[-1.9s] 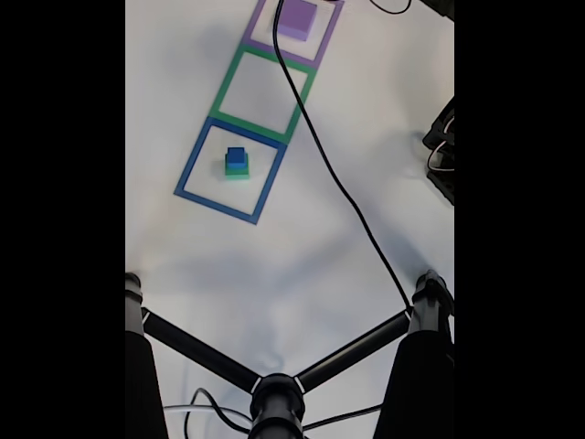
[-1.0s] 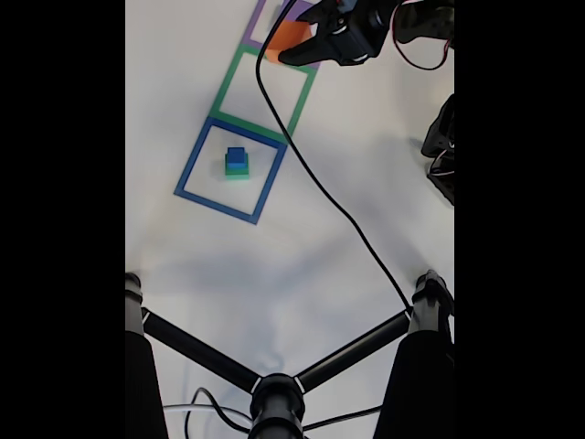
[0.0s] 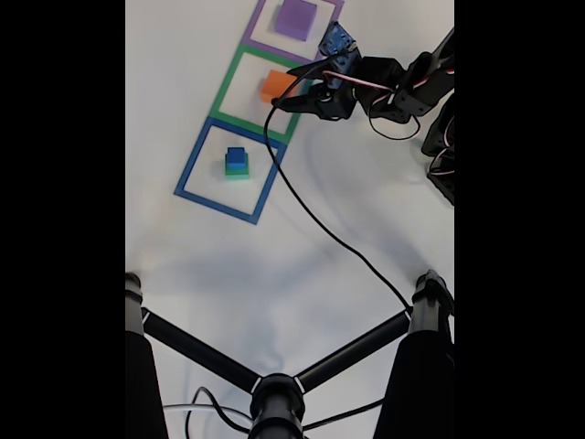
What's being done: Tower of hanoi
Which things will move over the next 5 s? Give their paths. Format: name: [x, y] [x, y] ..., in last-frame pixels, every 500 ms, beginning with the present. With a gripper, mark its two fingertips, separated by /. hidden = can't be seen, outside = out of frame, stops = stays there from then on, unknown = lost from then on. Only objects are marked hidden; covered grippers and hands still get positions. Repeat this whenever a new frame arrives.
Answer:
black robot gripper: [272, 102]/[287, 72] [266, 104]/[282, 71] [261, 101]/[281, 57] [292, 87]/[307, 53] [324, 73]/[333, 48] [318, 116]/[324, 77] [268, 146]/[274, 103] [256, 162]/[260, 118] [247, 176]/[249, 132] [239, 179]/[240, 138] [232, 183]/[232, 144]

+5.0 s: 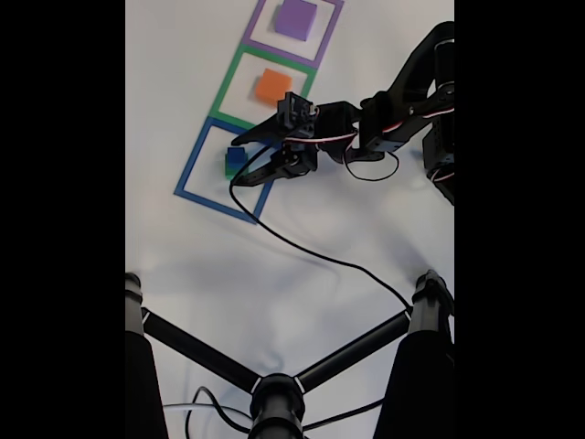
small blue block: [236, 157] [236, 157] [236, 155] [234, 136] [275, 76] [339, 27] [333, 21] [319, 16] [303, 12] [297, 11] [296, 12]
black robot gripper: [232, 183]/[232, 144] [230, 176]/[232, 145] [228, 166]/[229, 144] [225, 148]/[228, 124] [265, 89]/[271, 64] [325, 39]/[338, 16] [319, 29]/[335, 12] [305, 22]/[322, 6] [289, 16]/[306, 1] [278, 20]/[301, 0] outside

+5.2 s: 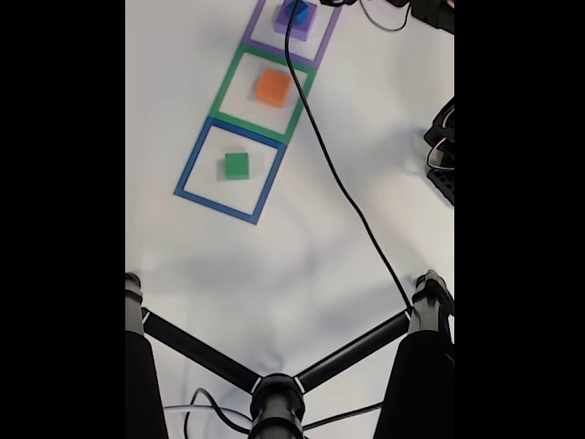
black robot gripper: outside [329, 23]/[346, 0] [325, 26]/[341, 3] [315, 41]/[329, 17] [295, 93]/[304, 58] [277, 148]/[281, 99] [264, 162]/[267, 111] [252, 176]/[253, 123] [238, 186]/[238, 133] [234, 192]/[233, 141] [231, 191]/[231, 146]

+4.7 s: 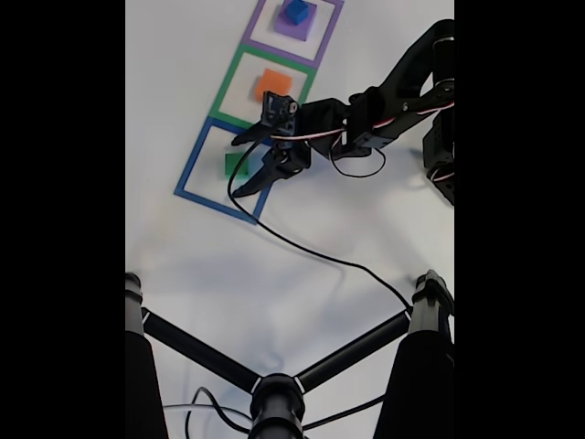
green block: [237, 166] [237, 166] [239, 162] [239, 120] [250, 96] [267, 85] [285, 73] [288, 70] [280, 72] [272, 76] [272, 76]
black robot gripper: [233, 195]/[232, 144] [230, 188]/[229, 147] [231, 176]/[233, 148] [231, 134]/[236, 106] [240, 111]/[249, 82] [257, 98]/[269, 70] [274, 86]/[288, 58] [276, 82]/[292, 55] [267, 84]/[283, 59] [258, 89]/[274, 61] [250, 96]/[271, 48]

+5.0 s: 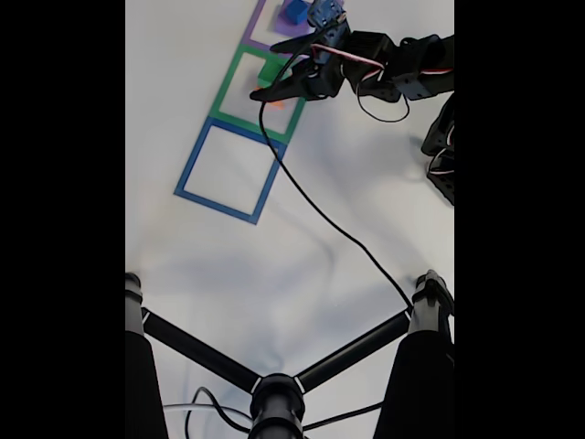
black robot gripper: [250, 96]/[271, 48] [269, 40]/[292, 0] [284, 33]/[310, 0] [299, 27]/[328, 0] [307, 25]/[338, 0] [290, 22]/[320, 0] [283, 29]/[310, 0] [285, 23]/[308, 0] [287, 17]/[306, 0] [289, 13]/[304, 0] outside

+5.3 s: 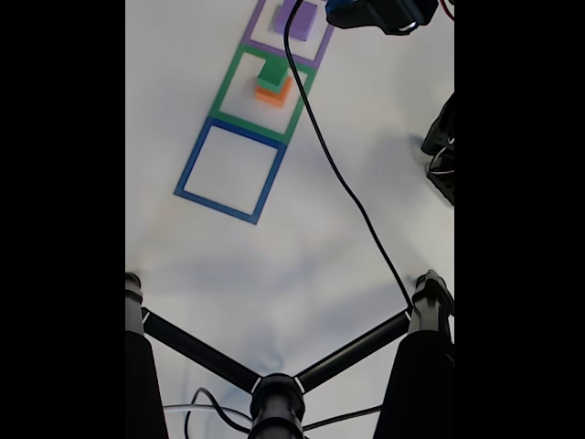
small blue block: [340, 5] [290, 29] [281, 43] [274, 55] [274, 60] [274, 65] stops
black robot gripper: [327, 19]/[340, 0] [277, 40]/[292, 16] [269, 53]/[283, 31] [263, 65]/[277, 43] [261, 75]/[277, 48] [259, 86]/[278, 53] [285, 68]/[309, 41] [331, 31]/[361, 18] [362, 5]/[396, 0] [333, 20]/[367, 0] [310, 32]/[343, 0]

